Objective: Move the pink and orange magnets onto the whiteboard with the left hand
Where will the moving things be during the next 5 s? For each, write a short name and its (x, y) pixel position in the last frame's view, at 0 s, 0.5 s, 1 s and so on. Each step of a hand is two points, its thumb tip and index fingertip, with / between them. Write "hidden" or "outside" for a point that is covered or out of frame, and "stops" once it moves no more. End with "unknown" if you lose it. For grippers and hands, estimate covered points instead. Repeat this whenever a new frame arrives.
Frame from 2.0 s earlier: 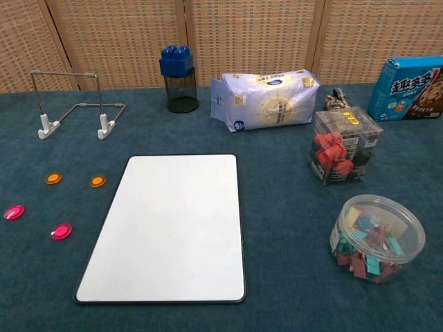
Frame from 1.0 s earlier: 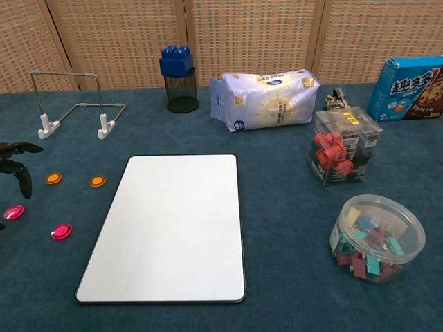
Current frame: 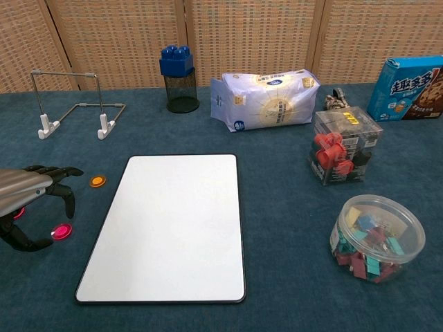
pink round magnet: (62, 232) (61, 230) (69, 228) (107, 240) stops
pink round magnet: (14, 212) hidden (14, 212) hidden (14, 212) (14, 212) (14, 212) (14, 212) (29, 211) (104, 206) (152, 232)
left robot hand: (51, 241)/(71, 217) (53, 243)/(71, 221) (61, 238)/(80, 212) (82, 243)/(117, 192) (25, 206)/(49, 177) (9, 214)/(31, 190) (7, 220)/(25, 199) (5, 222)/(21, 202) (24, 220)/(36, 203) (100, 216)/(112, 198) (148, 243)/(159, 223)

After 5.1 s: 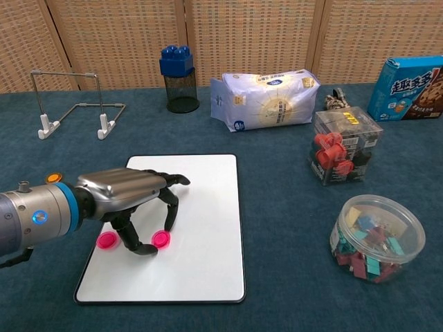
orange round magnet: hidden (98, 181) (98, 181) (98, 181) (98, 181) (107, 180) (127, 191) (129, 196) stops
left robot hand: (156, 250)/(167, 230) (121, 208)/(153, 165) (94, 184)/(111, 164) (93, 189)/(105, 172) (97, 190)/(105, 175) (106, 188)/(114, 174) (107, 188)/(124, 161) (81, 184)/(99, 157) (56, 183)/(67, 166) (47, 186)/(56, 171) (53, 185)/(61, 172)

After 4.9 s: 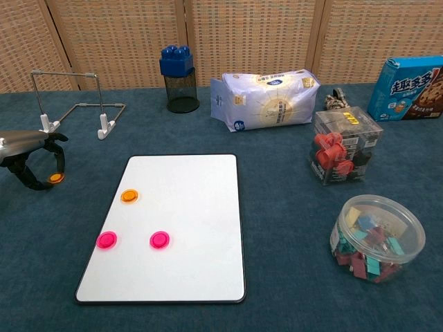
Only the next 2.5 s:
orange round magnet: (56, 178) (64, 178) (143, 176) (157, 188) (167, 195) (170, 196)
left robot hand: (52, 185)/(61, 172) (61, 185)/(68, 171) (139, 185)/(148, 169) (154, 197)/(161, 182) (162, 202)/(174, 183) (146, 189)/(172, 144)

